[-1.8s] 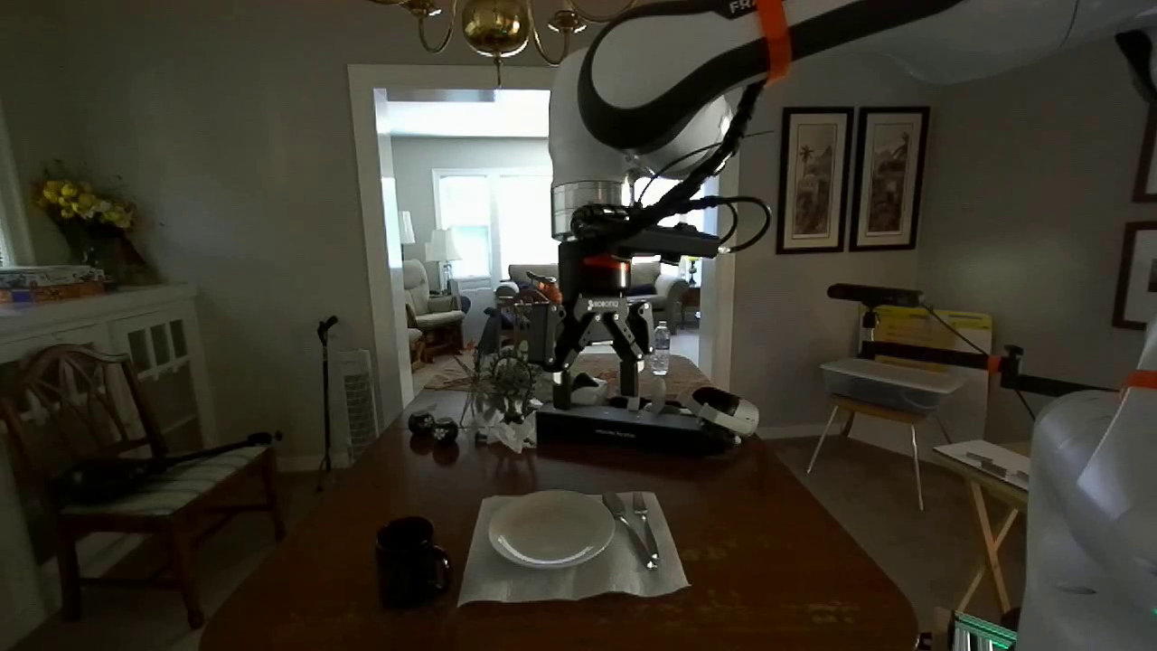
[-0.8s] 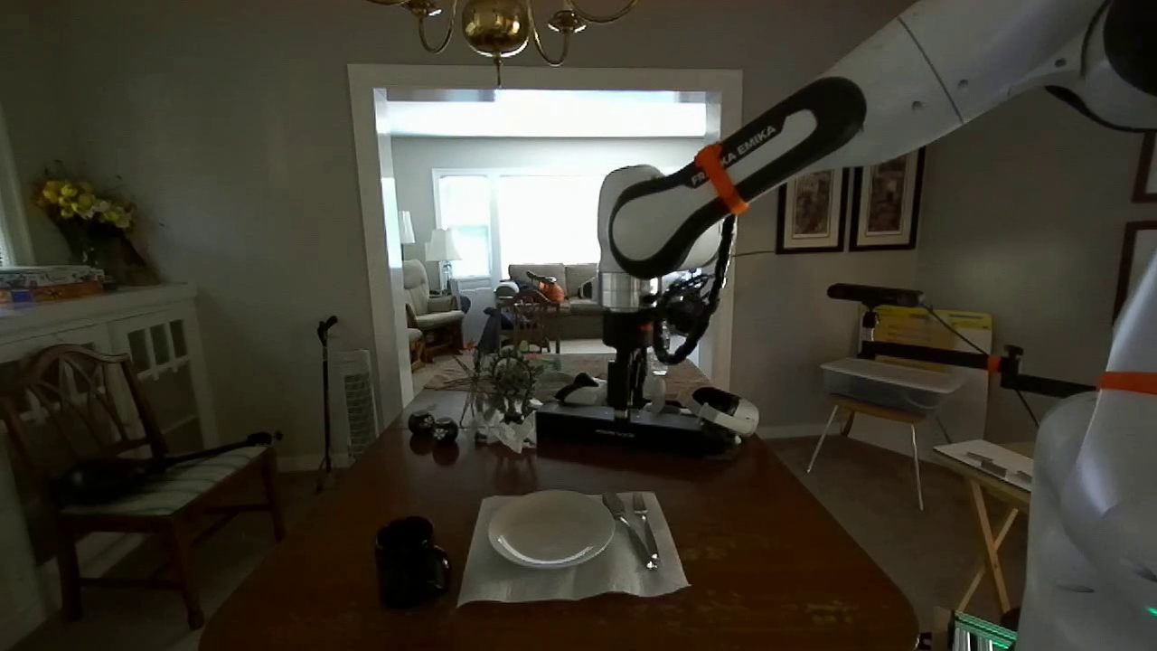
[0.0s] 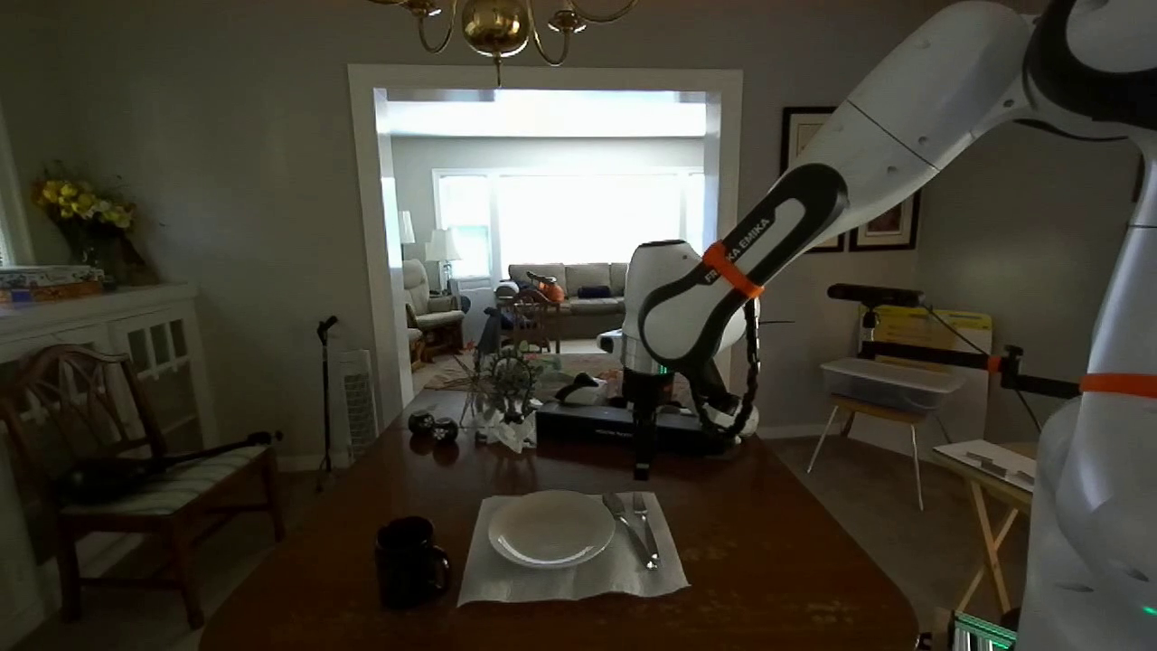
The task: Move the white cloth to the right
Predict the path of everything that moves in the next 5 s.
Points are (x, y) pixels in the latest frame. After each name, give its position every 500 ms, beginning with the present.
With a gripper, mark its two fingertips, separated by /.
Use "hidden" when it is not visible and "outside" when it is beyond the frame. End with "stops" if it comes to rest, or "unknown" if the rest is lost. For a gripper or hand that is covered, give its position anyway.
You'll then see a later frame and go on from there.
gripper: (640, 446)/(641, 478) (638, 452)/(643, 483) (674, 503)/(676, 514) (682, 518)/(682, 518) (671, 521)/(671, 521) (672, 520)/(673, 520) (671, 525)/(671, 526) (669, 532)/(669, 532) stops

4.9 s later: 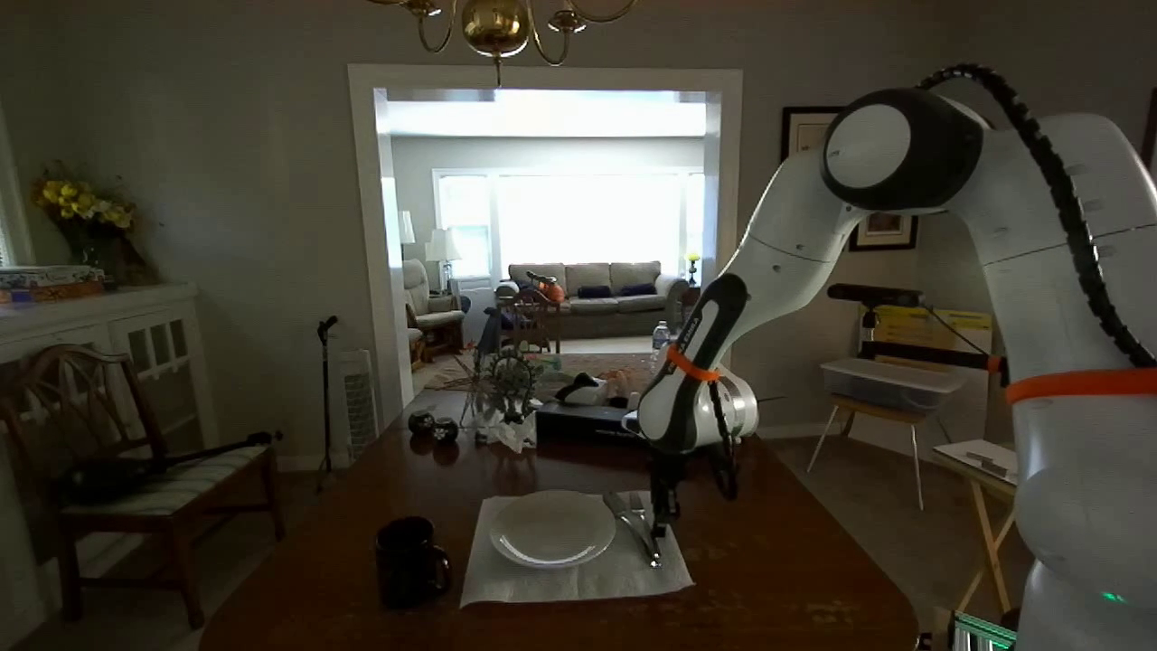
white cloth: (575, 548) (586, 548) (597, 548) (612, 547) (628, 547) (645, 546) (660, 546) (664, 546) (669, 546) (676, 546) (680, 546)
white plate: (553, 528) (563, 528) (573, 528) (589, 527) (604, 527) (621, 526) (635, 526) (639, 526) (643, 526) (649, 525) (653, 526)
silver knife: (629, 524) (639, 523) (649, 523) (665, 523) (680, 524) (697, 524) (711, 524) (715, 524) (719, 524) (724, 524) (729, 526)
silver fork: (644, 523) (653, 521) (663, 521) (679, 521) (695, 522) (712, 523) (725, 523) (729, 523) (733, 522) (739, 522) (743, 524)
gripper: (658, 535)/(658, 535) (667, 532)/(667, 533) (678, 533)/(678, 533) (692, 536)/(692, 536) (709, 537)/(709, 537) (727, 536)/(727, 536) (740, 535)/(740, 536) (743, 535)/(743, 536) (744, 535)/(744, 535) (752, 524)/(757, 536) (755, 491)/(767, 519)

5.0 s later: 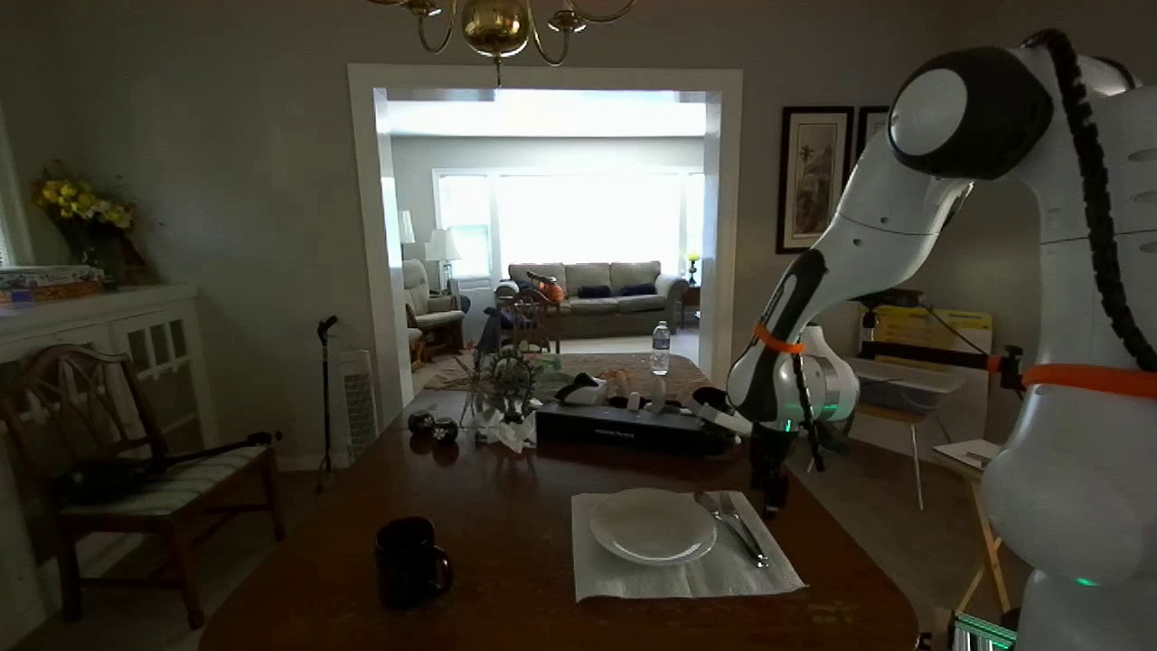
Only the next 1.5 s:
gripper: (755, 491)/(767, 519) (762, 451)/(764, 478) (743, 408)/(723, 430) (726, 390)/(689, 410)

